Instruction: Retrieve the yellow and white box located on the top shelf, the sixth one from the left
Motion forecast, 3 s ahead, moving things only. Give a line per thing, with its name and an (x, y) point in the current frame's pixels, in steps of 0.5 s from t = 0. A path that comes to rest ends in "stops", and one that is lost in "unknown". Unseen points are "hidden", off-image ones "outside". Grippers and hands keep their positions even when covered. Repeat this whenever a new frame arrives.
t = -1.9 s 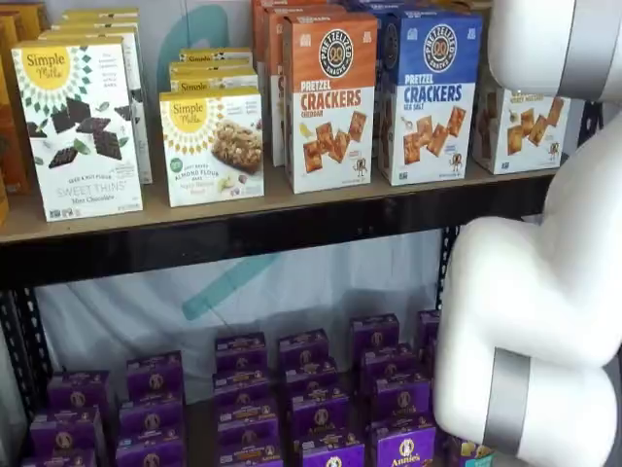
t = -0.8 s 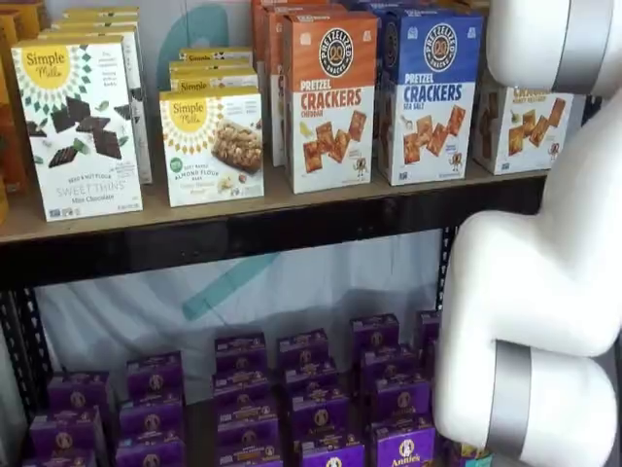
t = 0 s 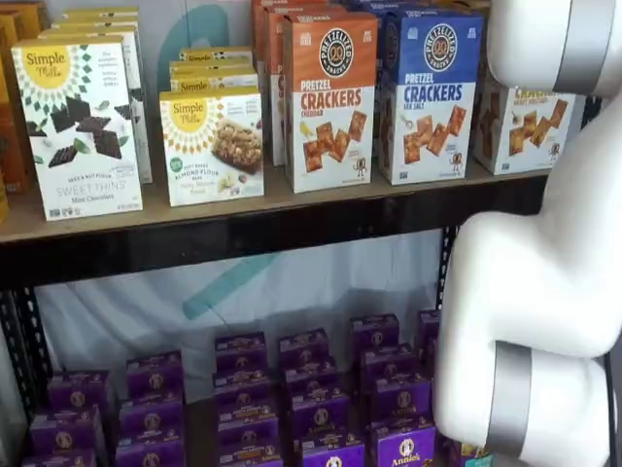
yellow and white pretzel cracker box: (530, 91) (530, 91) (533, 91) (537, 89) (545, 94) (548, 106) (544, 117)

